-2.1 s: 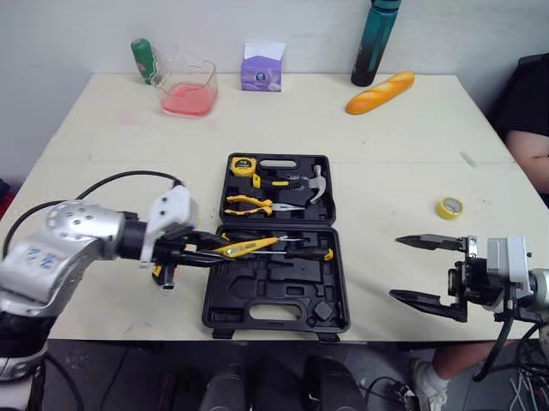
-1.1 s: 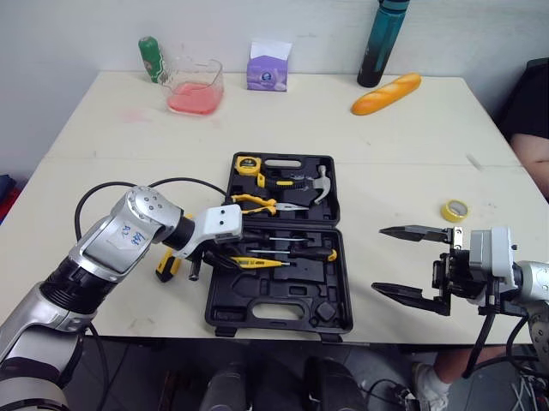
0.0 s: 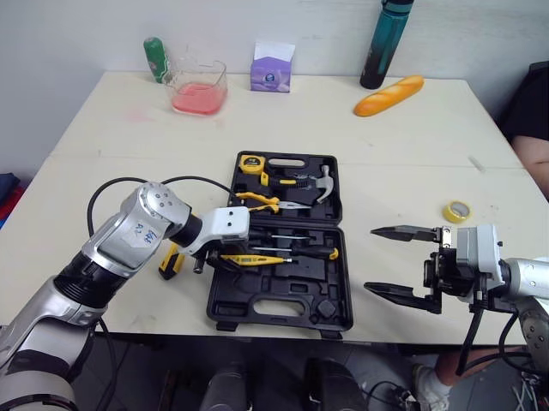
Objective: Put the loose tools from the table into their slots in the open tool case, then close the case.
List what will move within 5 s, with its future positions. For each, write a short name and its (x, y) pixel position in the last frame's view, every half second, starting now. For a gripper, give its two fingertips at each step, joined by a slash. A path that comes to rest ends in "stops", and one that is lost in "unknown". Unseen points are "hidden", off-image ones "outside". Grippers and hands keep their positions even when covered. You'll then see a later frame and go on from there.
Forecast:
yellow voltage tester pen: (252, 259) (254, 256) (254, 255) (254, 255) (254, 255) (255, 256) (255, 257) (252, 259) (247, 260) (242, 260) (240, 261)
yellow utility knife: (177, 247) (176, 247) (177, 247) (178, 247) (177, 247) (178, 247) (180, 249) (175, 251) (168, 254) (163, 256) (160, 258)
yellow tape roll: (457, 212) (455, 211) (455, 211) (456, 212) (456, 212) (456, 212) (454, 214) (449, 210) (443, 205) (438, 200) (434, 199)
black tool case: (283, 243) (282, 241) (282, 241) (282, 241) (282, 241) (283, 241) (283, 243) (279, 242) (273, 241) (268, 241) (266, 241)
left gripper: (243, 252)/(242, 271) (262, 235)/(244, 265) (262, 227)/(249, 247) (256, 221)/(256, 226) (257, 242)/(256, 247) (259, 248)/(257, 253) (259, 250)/(257, 255) (184, 250)/(196, 260) (90, 250)/(118, 267) (22, 247)/(63, 269) (56, 231)/(96, 253)
right gripper: (371, 231)/(364, 285) (370, 234)/(364, 288) (372, 233)/(366, 287) (375, 232)/(368, 285) (378, 235)/(370, 287) (379, 235)/(370, 286) (381, 235)/(370, 286) (424, 234)/(418, 284) (479, 232)/(477, 281) (512, 225)/(512, 273) (458, 199)/(450, 245)

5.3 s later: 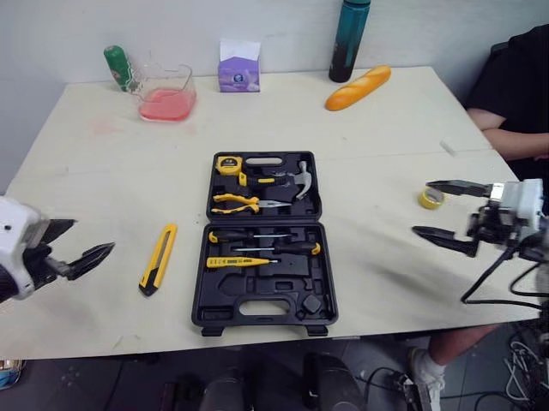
yellow voltage tester pen: (238, 262) (248, 259) (250, 259) (250, 259) (250, 259) (249, 259) (251, 259) (251, 259) (252, 259) (253, 259) (253, 265)
yellow utility knife: (159, 259) (169, 254) (171, 253) (171, 253) (172, 253) (178, 241) (233, 227) (274, 271) (274, 276) (274, 279) (276, 288)
yellow tape roll: (431, 198) (444, 204) (447, 206) (446, 206) (447, 206) (446, 206) (449, 207) stops
black tool case: (265, 241) (274, 241) (277, 241) (276, 241) (276, 241) (276, 241) (278, 241) (277, 241) (278, 241) (280, 241) (280, 245)
left gripper: (76, 221)/(115, 243) (133, 241)/(170, 251) (153, 253)/(185, 259) (160, 256)/(191, 259) (166, 254)/(183, 258) (173, 239)/(187, 248) (231, 220)/(232, 245) (268, 260)/(267, 283) (268, 264)/(270, 287) (268, 267)/(272, 290) (275, 260)/(271, 298)
right gripper: (425, 184)/(412, 229) (371, 194)/(366, 243) (355, 213)/(357, 265) (355, 218)/(356, 271) (353, 218)/(353, 271) (358, 219)/(358, 272) (381, 228)/(378, 281) (391, 238)/(388, 293) (388, 238)/(384, 291) (383, 235)/(377, 288) (382, 230)/(375, 284)

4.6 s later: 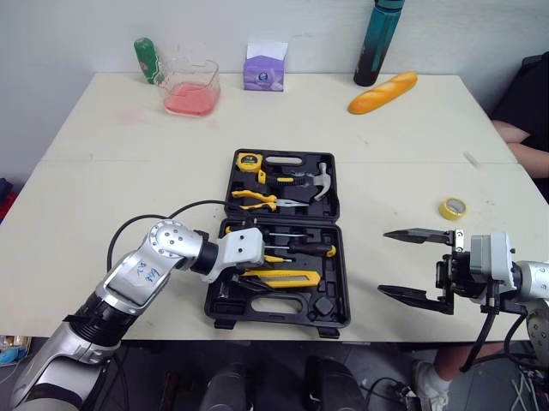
yellow voltage tester pen: (253, 259) (253, 267) (253, 266) (253, 267) (254, 267) (255, 266) (255, 267) (255, 268) (252, 269) (249, 269) (247, 269)
yellow utility knife: (274, 279) (276, 290) (277, 291) (277, 290) (277, 290) (278, 290) (277, 291) (277, 291) (275, 293) (273, 294) (271, 294)
left gripper: (268, 267)/(272, 290) (277, 259)/(271, 301) (280, 245)/(274, 289) (272, 251)/(270, 264) (276, 267)/(275, 274) (281, 280)/(280, 286) (278, 269)/(276, 276) (274, 258)/(272, 265) (152, 251)/(174, 265) (63, 248)/(103, 267) (93, 243)/(131, 267)
right gripper: (383, 235)/(377, 288) (382, 229)/(375, 283) (380, 230)/(373, 283) (412, 230)/(401, 280) (409, 229)/(398, 280) (402, 229)/(391, 279) (416, 229)/(401, 276) (429, 229)/(411, 273) (479, 247)/(477, 293) (509, 254)/(516, 286) (493, 237)/(493, 248)

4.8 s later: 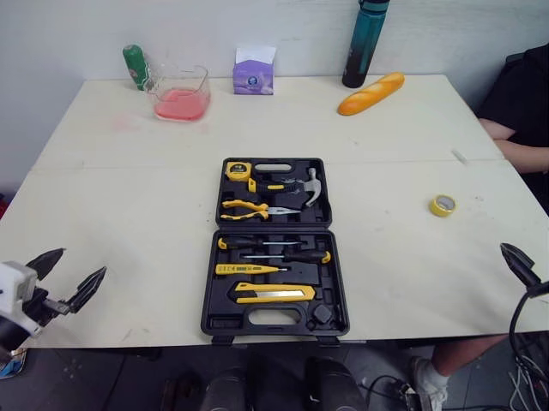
yellow tape roll: (443, 205) (441, 204) (439, 203) (437, 201) (437, 201) (437, 201) (427, 219) (417, 236) (408, 252) (403, 260) (398, 268)
left gripper: (65, 248)/(106, 267) (135, 236)/(167, 267) (205, 223)/(227, 267) (274, 211)/(287, 267) (274, 212)/(288, 270) (274, 218)/(289, 277) (275, 224)/(286, 284) (276, 230)/(283, 290) (277, 235)/(280, 295) stops
right gripper: (501, 244)/(503, 252) (482, 225)/(479, 241) (463, 207)/(456, 231) (444, 188)/(432, 220) (435, 192)/(429, 222) (429, 193)/(420, 226) (422, 213)/(417, 239) (415, 233)/(414, 252) (411, 250)/(413, 265) (416, 255)/(422, 280) (420, 259)/(431, 296)

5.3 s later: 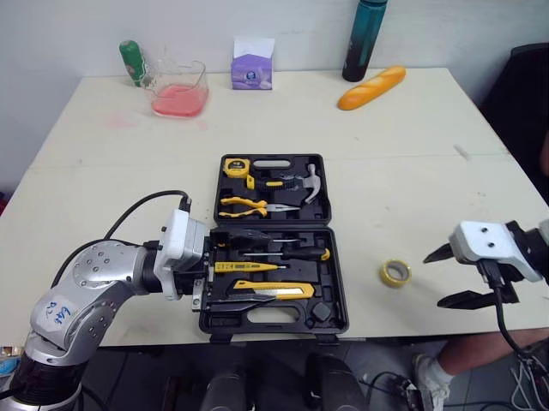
yellow tape roll: (395, 273) (397, 274) (397, 274) (397, 274) (392, 273) (356, 273) (326, 300) (319, 307) (327, 308) stops
left gripper: (273, 238)/(277, 297) (272, 239)/(276, 299) (271, 239)/(275, 300) (270, 240)/(275, 301) (271, 245)/(274, 308) (259, 257)/(257, 321) (243, 271)/(247, 330) (242, 278)/(246, 339) (242, 277)/(247, 336) (240, 276)/(246, 335) (238, 272)/(245, 330)
right gripper: (423, 262)/(437, 305) (408, 266)/(424, 310) (398, 269)/(414, 311) (396, 271)/(409, 311) (394, 273)/(399, 290) (357, 275)/(362, 287) (325, 298)/(334, 311) (318, 304)/(328, 316) (326, 306)/(338, 319) (328, 310)/(349, 325) (336, 302)/(357, 322)

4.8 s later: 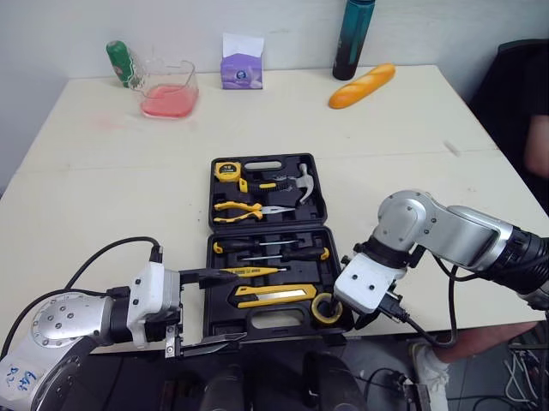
left gripper: (239, 275)/(246, 335) (235, 267)/(244, 324) (234, 269)/(240, 329) (236, 279)/(239, 342) (231, 281)/(235, 341) (213, 263)/(221, 313) (182, 229)/(195, 255) (196, 233)/(197, 238) (216, 233)/(217, 239) (225, 227)/(226, 232) (213, 216)/(221, 224)
right gripper: (329, 312)/(355, 329) (346, 288)/(360, 311) (329, 306)/(331, 312) (311, 315)/(312, 321) (309, 313)/(311, 319) (320, 293)/(321, 298) (341, 248)/(341, 253) (335, 229)/(335, 234) (330, 228)/(330, 233) (335, 231)/(336, 236) (350, 223)/(345, 232)

